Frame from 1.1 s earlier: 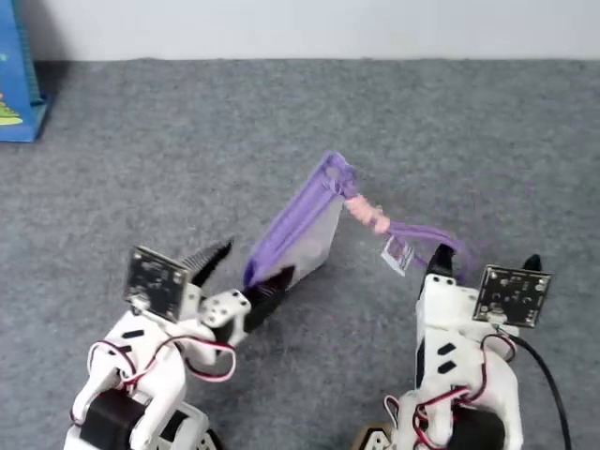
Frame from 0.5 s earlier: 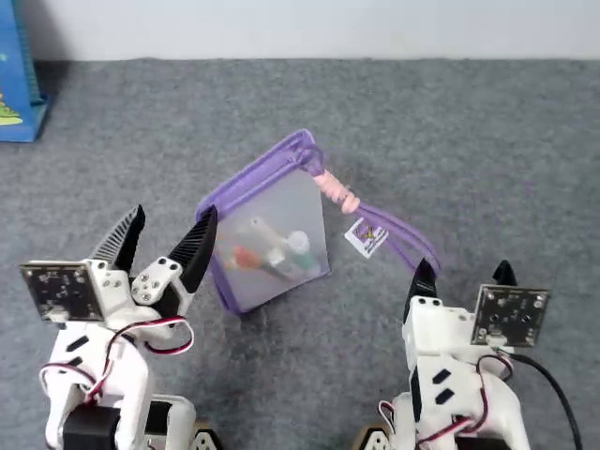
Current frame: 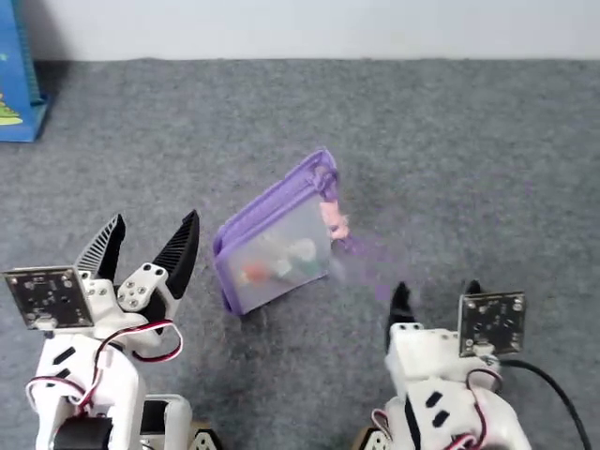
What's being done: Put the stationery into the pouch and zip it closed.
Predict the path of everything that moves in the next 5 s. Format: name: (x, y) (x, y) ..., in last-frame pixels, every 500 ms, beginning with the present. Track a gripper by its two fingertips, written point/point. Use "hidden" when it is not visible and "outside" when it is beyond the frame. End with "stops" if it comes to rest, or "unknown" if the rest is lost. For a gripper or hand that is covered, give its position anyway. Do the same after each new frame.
translucent purple zipper pouch: (277, 236) (299, 267) (282, 249) (265, 231) (267, 232) (256, 228) (217, 222) (215, 231) stops
left gripper: (120, 214)/(195, 210) (123, 224)/(197, 219) (110, 225)/(183, 217) (97, 227)/(170, 215) (114, 231)/(187, 223) (121, 234)/(194, 229) (102, 237)/(175, 225) (122, 244)/(169, 236) (157, 261)/(167, 258) (176, 275)/(185, 275) (187, 284)/(195, 285)
right gripper: (402, 281)/(473, 279) (315, 275)/(372, 248) (300, 250)/(343, 233) (285, 226)/(313, 217) (285, 223)/(315, 214) (285, 220)/(315, 212) (296, 233)/(323, 226) (332, 257)/(355, 252) (361, 271)/(384, 270) (369, 288)/(391, 288) (372, 309)/(396, 311)

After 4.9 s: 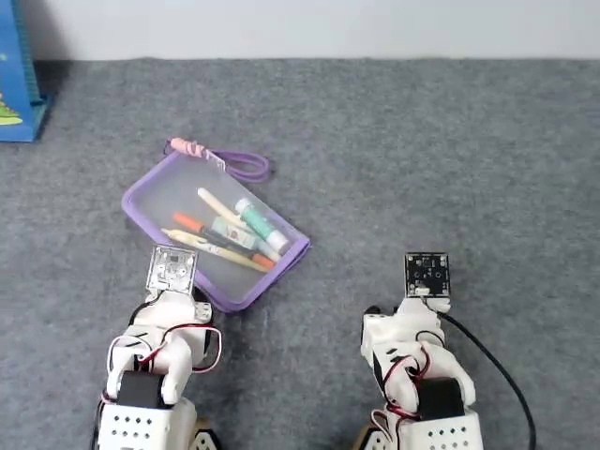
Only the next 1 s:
right gripper: (372, 306)/(396, 307) (373, 324)/(396, 325) (373, 324)/(396, 325)

